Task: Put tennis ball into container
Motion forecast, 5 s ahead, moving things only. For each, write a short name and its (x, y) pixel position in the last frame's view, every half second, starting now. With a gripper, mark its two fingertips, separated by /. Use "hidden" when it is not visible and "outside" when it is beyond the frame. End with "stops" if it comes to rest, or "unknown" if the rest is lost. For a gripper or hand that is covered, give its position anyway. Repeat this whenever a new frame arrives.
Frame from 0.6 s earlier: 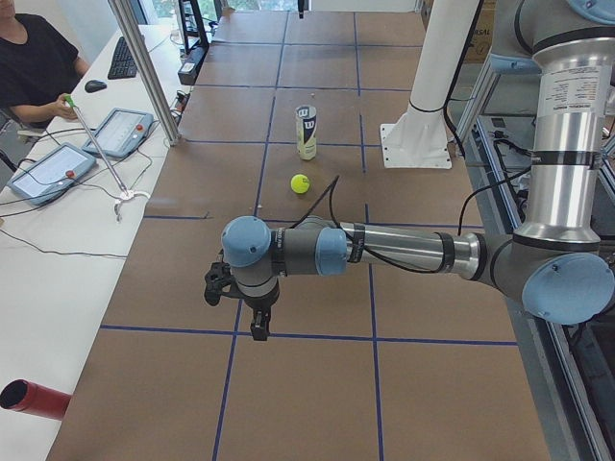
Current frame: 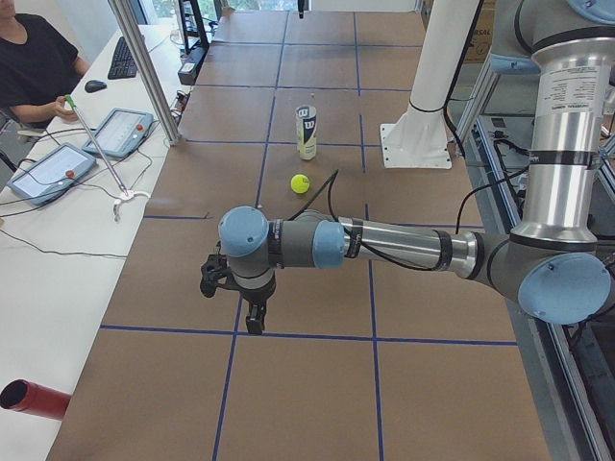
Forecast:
yellow tennis ball: (300, 183) (300, 183) (300, 183) (300, 183) (300, 183) (300, 183) (300, 183) (300, 183) (299, 183) (299, 175) (302, 147)
black robot gripper: (255, 334)/(258, 321) (262, 274)/(265, 263) (270, 215)/(272, 206) (277, 203)/(279, 194) (284, 191)/(286, 182) (290, 186)/(292, 177) (297, 189)/(297, 179) (303, 191)/(301, 180) (303, 191)/(301, 181) (303, 183)/(300, 174) (306, 155)/(303, 146)

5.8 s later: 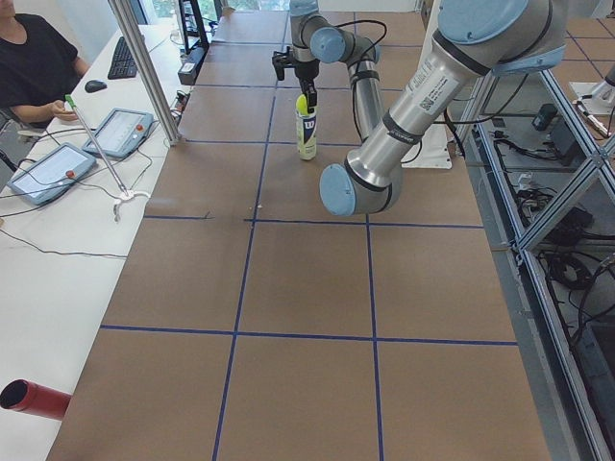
black robot gripper: (311, 111)/(307, 104) (311, 110)/(307, 102) (311, 108)/(307, 101) (311, 108)/(307, 100) (311, 109)/(308, 101) (288, 159)/(291, 145) (258, 223)/(268, 201) (227, 288)/(245, 258) (242, 325)/(254, 301) (255, 352)/(261, 331) (255, 350)/(261, 329)

